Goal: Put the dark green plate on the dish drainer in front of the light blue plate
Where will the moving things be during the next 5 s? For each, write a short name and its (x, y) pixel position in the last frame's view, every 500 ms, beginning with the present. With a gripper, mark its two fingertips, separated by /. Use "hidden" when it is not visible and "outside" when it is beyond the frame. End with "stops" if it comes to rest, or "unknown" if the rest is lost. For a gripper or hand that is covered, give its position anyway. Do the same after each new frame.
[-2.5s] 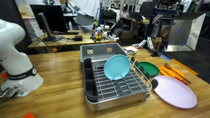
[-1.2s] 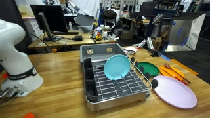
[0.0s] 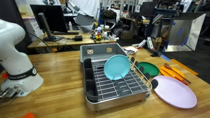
gripper: outside/(206, 44) (207, 41)/(200, 48) (206, 41)/(199, 48) (191, 40)/(188, 47) (184, 39)/(181, 45) (184, 39)/(181, 45) (178, 42)/(175, 48) (166, 50)/(163, 55) (165, 49)/(162, 54) (162, 49)/(160, 54) (154, 52)/(152, 57)

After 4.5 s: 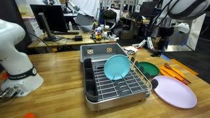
dark green plate: (148, 69) (148, 69) (148, 69) (148, 69) (148, 69) (148, 69) (148, 69) (148, 69) (146, 69) (142, 65) (139, 57)
gripper: (161, 49)/(159, 54) (154, 52)/(151, 57) (152, 52)/(150, 56) (150, 57)/(148, 61) (147, 57)/(146, 63) (146, 57)/(146, 63) (146, 59)/(145, 64) (145, 61)/(145, 65) (145, 63)/(145, 64) (144, 61)/(144, 61) (142, 48)/(142, 49)

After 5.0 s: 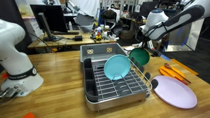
dark green plate: (139, 57) (138, 52) (139, 49) (140, 51) (140, 52) (140, 53) (139, 54) (144, 53) (149, 52) (153, 51) (153, 53)
gripper: (142, 48)/(142, 49) (142, 42)/(142, 43) (144, 40)/(144, 41) (145, 43)/(145, 43) (146, 43)/(146, 44) (145, 45)/(145, 46) (145, 45)/(145, 46) (148, 43)/(147, 43) (154, 42)/(153, 42) (159, 41)/(159, 42) (159, 43)/(159, 43)

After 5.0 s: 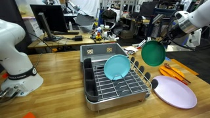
dark green plate: (153, 53) (160, 54) (165, 55) (165, 58) (165, 62) (164, 65) (163, 65) (161, 65) (153, 57) (146, 53) (145, 52)
gripper: (159, 43)/(159, 43) (161, 40)/(161, 40) (171, 41)/(171, 42) (171, 42)/(171, 43) (168, 47)/(168, 48) (167, 51)/(167, 52) (167, 52)/(167, 52) (165, 50)/(165, 51) (157, 41)/(157, 42) (150, 33)/(150, 34) (149, 33)/(149, 34)

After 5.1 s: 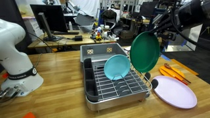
dark green plate: (145, 52) (143, 48) (139, 47) (136, 53) (134, 57) (129, 58) (124, 59) (122, 61) (124, 63) (126, 65) (126, 65)
gripper: (149, 33)/(149, 34) (148, 30)/(148, 31) (143, 26)/(143, 27) (138, 37)/(138, 38) (138, 37)/(138, 38) (131, 41)/(131, 42) (126, 41)/(126, 42) (125, 42)/(126, 44) (127, 44)/(127, 45) (131, 47)/(131, 48) (131, 47)/(131, 48)

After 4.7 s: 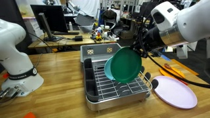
dark green plate: (126, 65) (126, 65) (126, 67) (126, 70) (126, 69) (123, 69) (121, 71) (120, 71) (121, 71) (121, 70) (122, 71)
gripper: (131, 47)/(131, 48) (131, 47)/(131, 48) (130, 48)/(130, 49) (128, 53)/(128, 54) (131, 50)/(131, 51) (122, 51)/(122, 52) (120, 54)/(120, 55) stops

